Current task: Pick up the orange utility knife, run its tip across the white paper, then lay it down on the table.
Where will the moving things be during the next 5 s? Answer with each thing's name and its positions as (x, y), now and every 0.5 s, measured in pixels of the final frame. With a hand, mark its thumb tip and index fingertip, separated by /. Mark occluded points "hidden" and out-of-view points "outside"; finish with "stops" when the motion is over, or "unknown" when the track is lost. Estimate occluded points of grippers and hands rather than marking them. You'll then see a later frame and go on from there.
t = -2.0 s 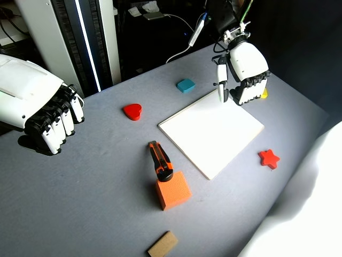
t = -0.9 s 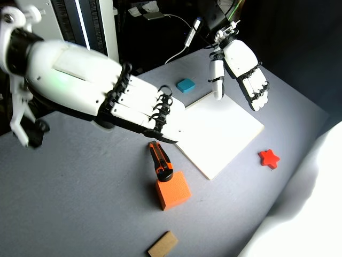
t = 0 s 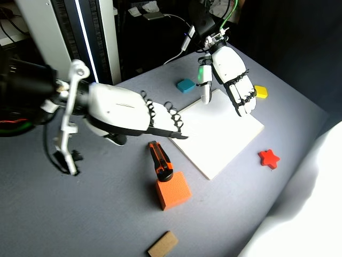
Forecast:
orange and black utility knife: (161, 161) (161, 161) (161, 161) (161, 161) (162, 160) (161, 154) (162, 150) (172, 143) (187, 135) (203, 126) (209, 125)
orange cube: (173, 191) (173, 191) (173, 191) (173, 191) (174, 191) (167, 196) (160, 199) (157, 200) stops
left robot hand: (122, 142)/(182, 120) (135, 161)/(190, 138) (143, 167)/(194, 145) (150, 172)/(198, 150) (153, 168)/(199, 147) (154, 167)/(177, 155) (160, 170)/(176, 151) (171, 164)/(186, 145) (187, 152)/(201, 136) (202, 141)/(217, 127) (209, 139)/(223, 126)
right robot hand: (206, 103)/(241, 116) (206, 104)/(241, 116) (202, 104)/(238, 117) (200, 105)/(236, 118) (202, 106)/(238, 118) (204, 106)/(239, 118) (203, 106)/(239, 118) (212, 108)/(248, 118) (228, 110)/(263, 118) (243, 113)/(278, 117) (249, 114)/(284, 117)

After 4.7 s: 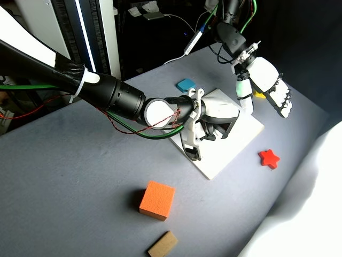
orange and black utility knife: (209, 122) (209, 127) (209, 132) (208, 140) (197, 145) (177, 141) (157, 137) (146, 140) (143, 148) (139, 155) (139, 155)
left robot hand: (208, 136)/(223, 123) (209, 142)/(223, 128) (209, 147)/(223, 133) (207, 155)/(221, 140) (195, 162)/(210, 145) (172, 160)/(190, 143) (150, 158)/(170, 141) (137, 157)/(164, 140) (132, 155)/(168, 141) (127, 154)/(172, 142) (112, 150)/(152, 138)
right robot hand: (249, 114)/(284, 117) (249, 114)/(284, 117) (249, 114)/(283, 117) (249, 114)/(283, 117) (241, 114)/(275, 119) (224, 115)/(258, 125) (208, 115)/(241, 130) (202, 116)/(236, 132) (204, 115)/(238, 131) (206, 115)/(240, 130) (205, 113)/(230, 123)

